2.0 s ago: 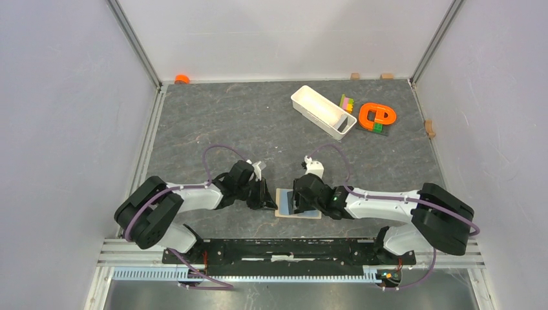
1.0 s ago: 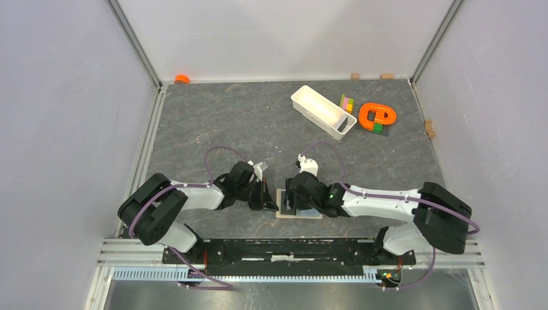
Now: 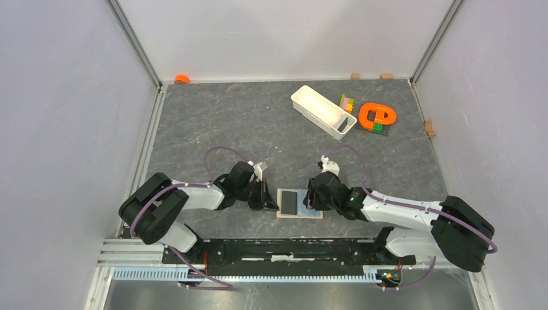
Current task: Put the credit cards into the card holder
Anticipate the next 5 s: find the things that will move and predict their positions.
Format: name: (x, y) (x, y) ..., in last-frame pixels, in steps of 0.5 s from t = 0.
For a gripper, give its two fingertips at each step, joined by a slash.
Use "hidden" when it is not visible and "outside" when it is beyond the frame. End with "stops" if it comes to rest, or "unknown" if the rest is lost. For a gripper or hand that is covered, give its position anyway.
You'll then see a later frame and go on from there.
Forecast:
robot's right gripper: (304, 202)/(313, 202) (303, 201)/(311, 201) (300, 197)/(306, 197) (294, 200)/(301, 199) (287, 200)/(295, 199) (290, 198)/(299, 197) (306, 199)/(315, 199) (308, 200)/(316, 201) (309, 201)/(318, 202) (301, 201)/(308, 202) (293, 204)/(301, 204)

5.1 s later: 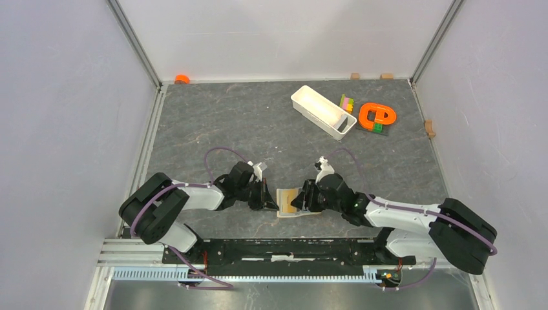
robot's left gripper: (278, 209)/(278, 209) (278, 209)/(278, 209) (278, 209)/(278, 209) (278, 209)/(278, 209) (277, 208)/(278, 208) (264, 201)/(277, 199) (259, 198)/(275, 196) (259, 193)/(275, 192) stops
robot's right gripper: (291, 203)/(299, 203) (290, 200)/(298, 200) (290, 197)/(298, 196) (286, 197)/(293, 196) (290, 181)/(300, 180) (337, 130)/(348, 132) (337, 114)/(349, 116) (336, 121)/(348, 125) (334, 118)/(344, 122) (337, 118)/(342, 120) (341, 116)/(341, 116)

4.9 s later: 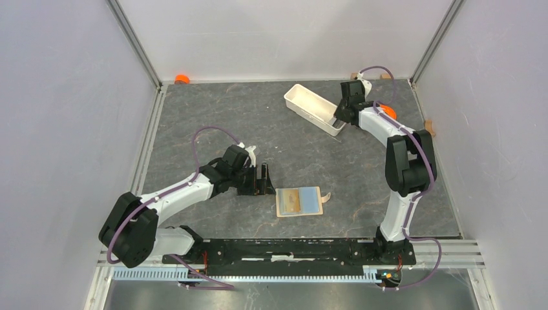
black credit card: (337, 121) (345, 114) (318, 172) (308, 194) (306, 201) (302, 203) (301, 200) (299, 199) (295, 202) (298, 202) (304, 201)
robot's left gripper: (258, 193)/(275, 193) (259, 194)/(274, 194) (265, 202)/(278, 200) (271, 201)/(281, 198) (273, 201)/(281, 199) (275, 200)/(282, 199) (276, 200)/(281, 199) (276, 200)/(281, 199) (277, 200)/(280, 199) (277, 202)/(281, 201) (280, 208)/(284, 207)
robot's right gripper: (341, 115)/(341, 115) (349, 111)/(349, 111) (322, 168)/(322, 168) (309, 194)/(309, 194) (309, 199)/(309, 199) (306, 200)/(306, 200) (304, 197)/(304, 197) (303, 196)/(303, 196) (299, 201)/(299, 201) (301, 198)/(307, 199) (302, 201)/(312, 201)

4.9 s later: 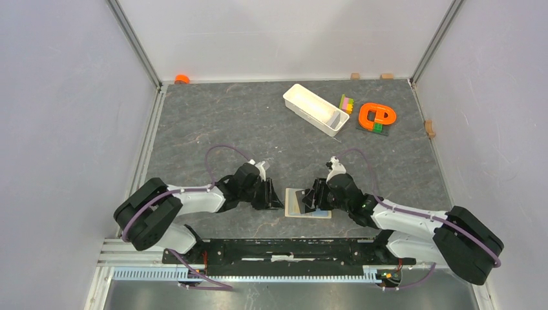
robot's left gripper: (278, 207)/(283, 207) (281, 208)/(286, 207) (286, 209)/(291, 208) (289, 210)/(292, 210) (286, 210)/(292, 209) (273, 204)/(286, 203) (261, 179)/(276, 178) (258, 179)/(273, 179) (256, 180)/(271, 179) stops
robot's right gripper: (303, 200)/(312, 200) (307, 201)/(319, 201) (303, 206)/(313, 206) (297, 206)/(307, 205) (298, 204)/(307, 202) (315, 165)/(329, 165) (330, 121)/(342, 122) (325, 118)/(338, 121) (324, 117)/(337, 121) (324, 114)/(334, 117) (326, 111)/(334, 114)

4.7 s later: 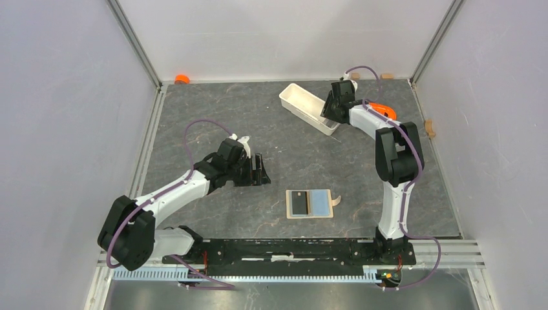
robot's right gripper: (325, 114)/(334, 117) (329, 110)/(332, 111) (330, 116)/(336, 118) (329, 115)/(338, 118) (326, 115)/(334, 118) (328, 114)/(333, 116) (332, 113)/(332, 113) (335, 115)/(335, 115) (338, 117)/(338, 117) (337, 118)/(337, 118) (346, 93)/(346, 93)

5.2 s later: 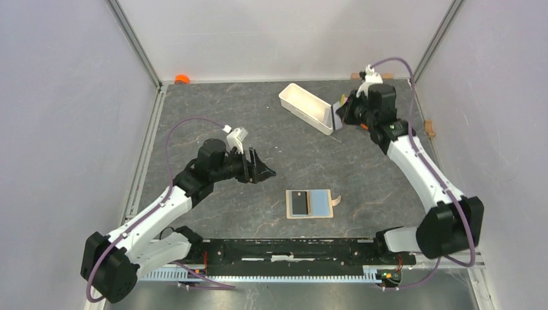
silver card with black stripe: (337, 116) (305, 166) (297, 170) (298, 183) (298, 195) (300, 204) (305, 206) stops
robot's left gripper: (263, 171)/(275, 173) (285, 174)/(291, 177) (299, 177)/(300, 180) (299, 183)/(299, 183) (298, 207)/(298, 207) (302, 210)/(302, 210) (306, 211)/(306, 211) stops
robot's right gripper: (338, 111)/(338, 111) (307, 161)/(307, 161) (299, 164)/(299, 164) (304, 171)/(316, 167) (333, 193)/(347, 191) (339, 198)/(340, 198) (344, 200)/(344, 200) stops

